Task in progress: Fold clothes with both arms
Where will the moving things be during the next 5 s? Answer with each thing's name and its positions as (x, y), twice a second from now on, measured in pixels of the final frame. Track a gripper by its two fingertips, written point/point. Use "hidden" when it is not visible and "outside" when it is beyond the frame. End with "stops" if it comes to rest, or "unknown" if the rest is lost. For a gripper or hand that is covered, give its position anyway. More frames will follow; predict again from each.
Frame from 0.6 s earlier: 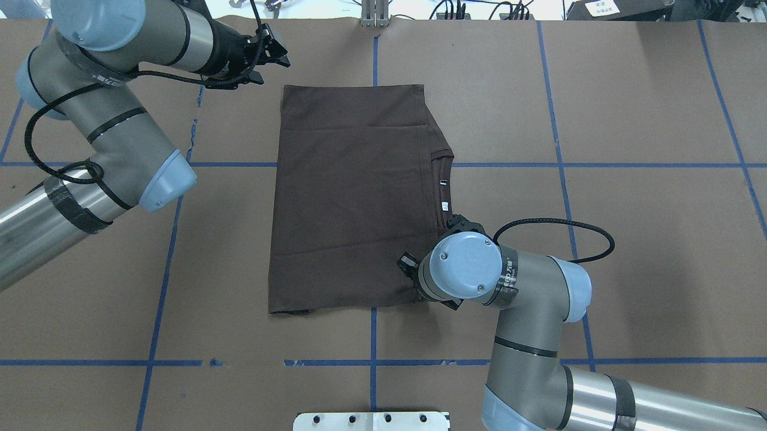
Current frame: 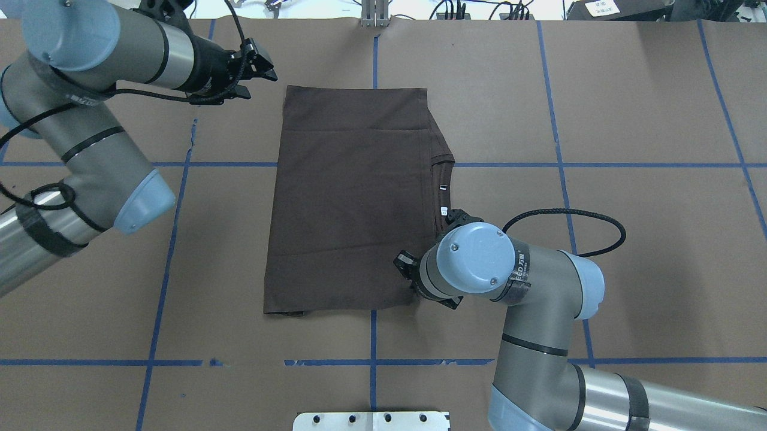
dark brown T-shirt: (357, 199) (361, 206) (366, 213) (366, 213) (366, 214) (366, 220) (367, 226) (369, 222) (373, 211) (376, 200) (374, 189)
robot's left gripper: (250, 98)/(275, 81) (245, 220)/(269, 202) (262, 293)/(287, 276) (274, 316)/(299, 301) (269, 325)/(294, 311) (278, 327)/(287, 322) (288, 334)/(289, 334) (303, 344)/(304, 344) (286, 243)/(287, 242) (286, 178)/(287, 178) (267, 110)/(281, 105)
robot's right gripper: (416, 285)/(418, 286) (423, 287)/(424, 289) (423, 291)/(425, 293) (422, 293)/(424, 294) (421, 292)/(423, 294) (420, 291)/(422, 292) (423, 288)/(425, 290) (449, 318)/(451, 319) (440, 230)/(442, 232) (413, 154)/(415, 156) (411, 105)/(418, 111)

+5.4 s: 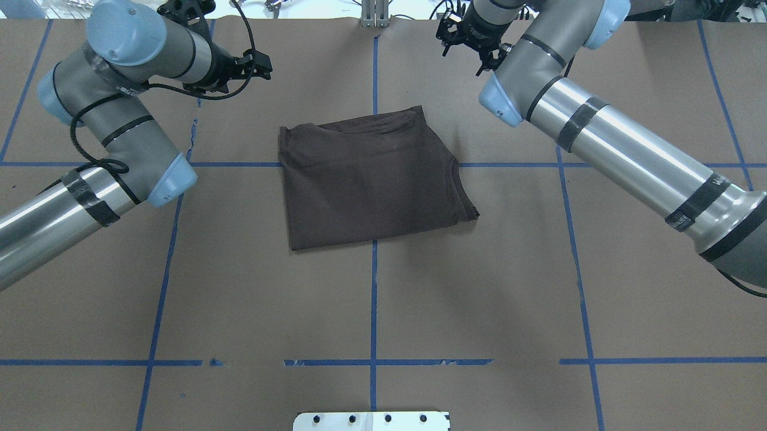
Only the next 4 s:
robot's left gripper: (231, 88)/(266, 77) (132, 78)/(172, 82) outside/(34, 75) outside/(10, 88) outside outside outside outside outside
robot's right gripper: (449, 55)/(479, 72) (560, 33)/(601, 42) (689, 23)/(736, 20) (749, 57)/outside (755, 65)/outside (760, 79)/outside (759, 95)/outside (752, 101)/outside (753, 104)/outside

